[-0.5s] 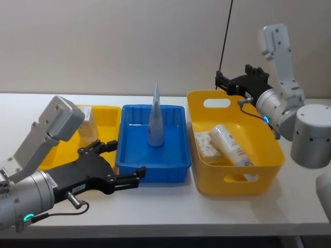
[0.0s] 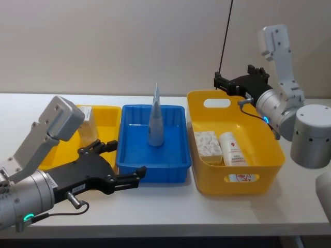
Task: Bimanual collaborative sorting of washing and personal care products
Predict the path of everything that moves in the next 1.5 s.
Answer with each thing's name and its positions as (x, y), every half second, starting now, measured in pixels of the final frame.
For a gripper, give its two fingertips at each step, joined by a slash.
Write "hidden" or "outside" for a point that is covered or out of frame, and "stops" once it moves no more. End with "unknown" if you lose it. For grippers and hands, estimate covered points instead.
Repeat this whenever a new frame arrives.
robot's right gripper: (217, 73)/(249, 65) (214, 80)/(245, 70) (217, 107)/(247, 94) (218, 120)/(248, 105)

